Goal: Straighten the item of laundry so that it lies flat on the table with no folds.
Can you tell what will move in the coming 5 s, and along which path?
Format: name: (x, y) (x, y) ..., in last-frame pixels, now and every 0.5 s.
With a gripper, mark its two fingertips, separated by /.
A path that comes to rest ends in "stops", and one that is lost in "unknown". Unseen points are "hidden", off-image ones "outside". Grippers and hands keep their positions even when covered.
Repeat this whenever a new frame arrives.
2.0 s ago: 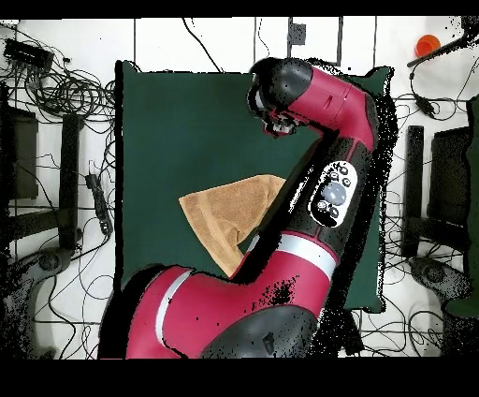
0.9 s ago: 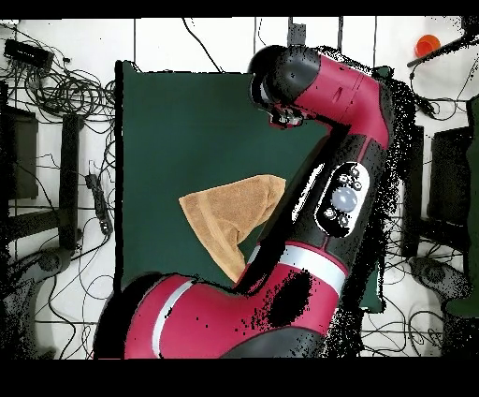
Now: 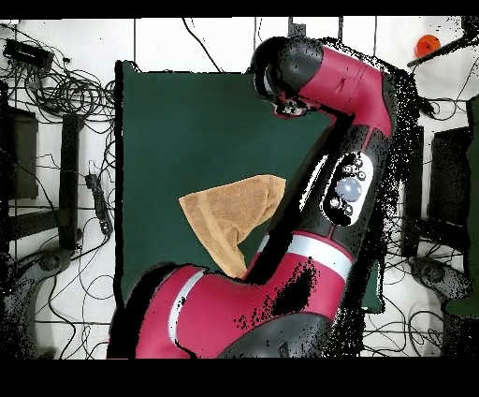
gripper: (298, 94)/(296, 111) (308, 87)/(306, 103) (300, 92)/(299, 108) (287, 86)/(287, 102) (279, 79)/(279, 96) (279, 67)/(279, 85) (281, 64)/(281, 82) (281, 65)/(280, 83) (279, 66)/(279, 84) (276, 66)/(276, 84) (272, 65)/(272, 83)

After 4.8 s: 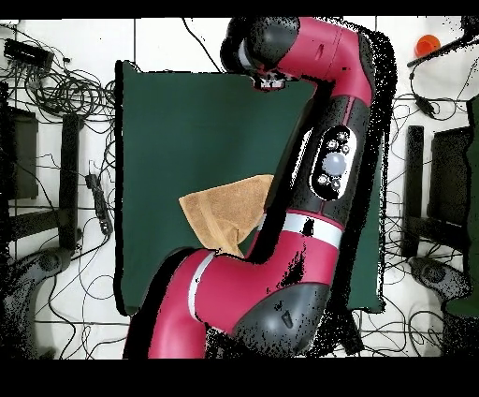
gripper: (274, 66)/(274, 83) (271, 66)/(271, 84) (273, 72)/(272, 89) (273, 73)/(273, 91) (268, 77)/(268, 94) (267, 77)/(267, 95) (258, 77)/(258, 95) (253, 73)/(253, 92) stops

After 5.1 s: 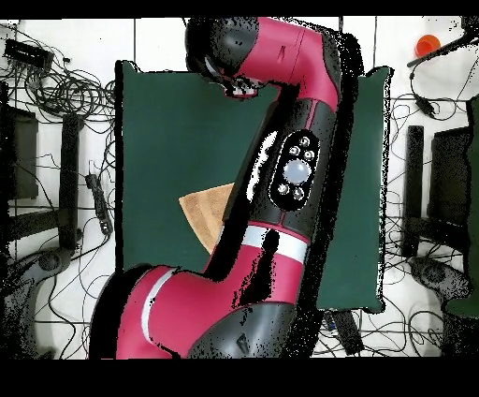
gripper: (248, 74)/(249, 92) (245, 76)/(245, 95) (241, 79)/(242, 97) (242, 83)/(242, 101) (241, 89)/(241, 107) (233, 91)/(233, 109) (232, 90)/(232, 108) (233, 92)/(233, 109) (236, 99)/(235, 116) (232, 102)/(232, 119) (223, 104)/(222, 121)

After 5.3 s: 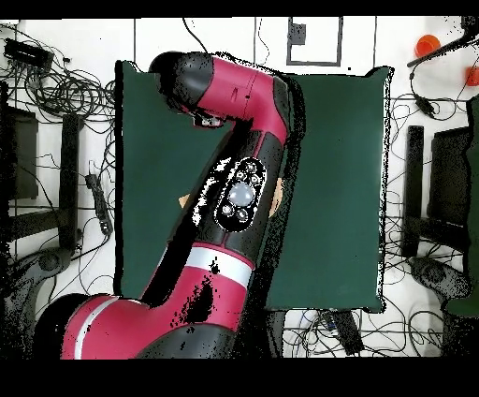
gripper: (221, 104)/(221, 121) (222, 107)/(221, 124) (227, 110)/(225, 127) (221, 116)/(220, 132) (211, 118)/(209, 134) (213, 123)/(211, 139) (216, 126)/(213, 143) (219, 127)/(217, 143) (219, 128)/(217, 145) (220, 135)/(217, 151) (219, 141)/(216, 157)

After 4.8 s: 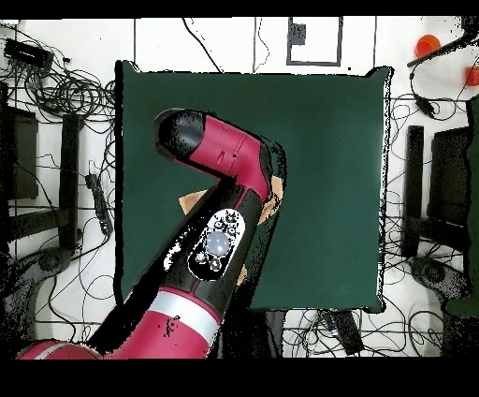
gripper: (219, 139)/(215, 155) (222, 145)/(219, 161) (225, 149)/(221, 165) (218, 150)/(214, 165) (216, 149)/(212, 165) (215, 147)/(211, 163) (208, 149)/(205, 165) (213, 155)/(209, 171) (215, 158)/(211, 173) (212, 159)/(208, 175) (210, 160)/(206, 175)

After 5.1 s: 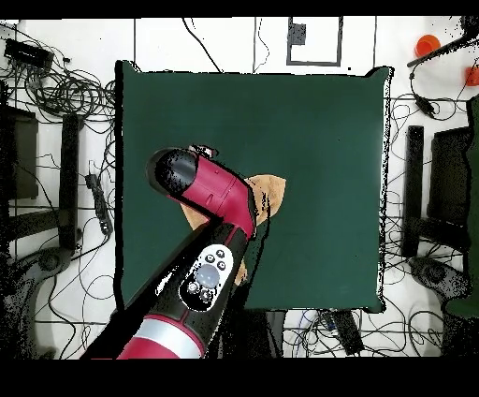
gripper: (210, 160)/(206, 175) (210, 163)/(206, 177) (208, 169)/(204, 183) (209, 170)/(204, 184) (208, 171)/(204, 185) (207, 174)/(202, 188) (201, 175)/(197, 190) (197, 177)/(193, 191) (198, 181)/(194, 196) (199, 190)/(194, 204) (197, 193)/(193, 207)

